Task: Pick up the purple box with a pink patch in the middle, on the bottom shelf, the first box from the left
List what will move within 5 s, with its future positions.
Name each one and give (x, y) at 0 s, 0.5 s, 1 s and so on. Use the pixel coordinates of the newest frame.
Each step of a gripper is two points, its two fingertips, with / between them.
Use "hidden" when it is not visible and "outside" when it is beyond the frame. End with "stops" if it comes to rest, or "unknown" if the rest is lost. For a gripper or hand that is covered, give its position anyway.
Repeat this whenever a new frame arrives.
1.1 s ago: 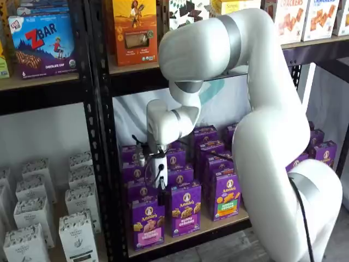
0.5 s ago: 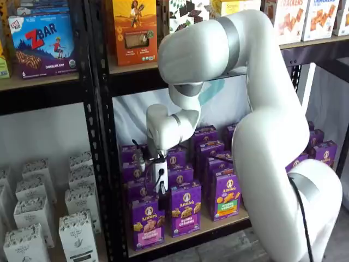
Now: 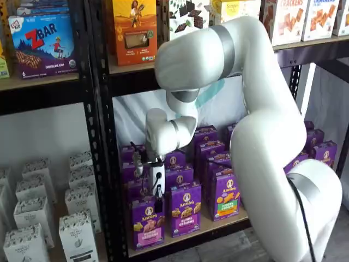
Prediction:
robot gripper: (158, 212)/(153, 199) (156, 210)/(151, 197) (156, 211)/(151, 198) (157, 214)/(152, 201) (157, 216)/(152, 203) (156, 218)/(151, 205) (154, 218)/(150, 206) (153, 218)/(149, 208) (153, 217)/(150, 210) (154, 216)/(151, 210) (156, 215)/(153, 210)

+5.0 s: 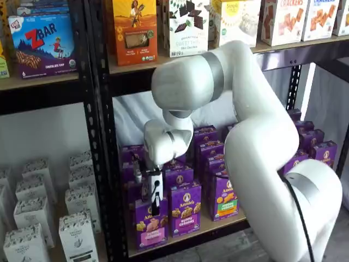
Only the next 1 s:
purple box with pink patch: (151, 224) (157, 224) (166, 223)
robot gripper: (156, 215)/(153, 210) (162, 215)/(159, 210) (171, 213)/(168, 208)

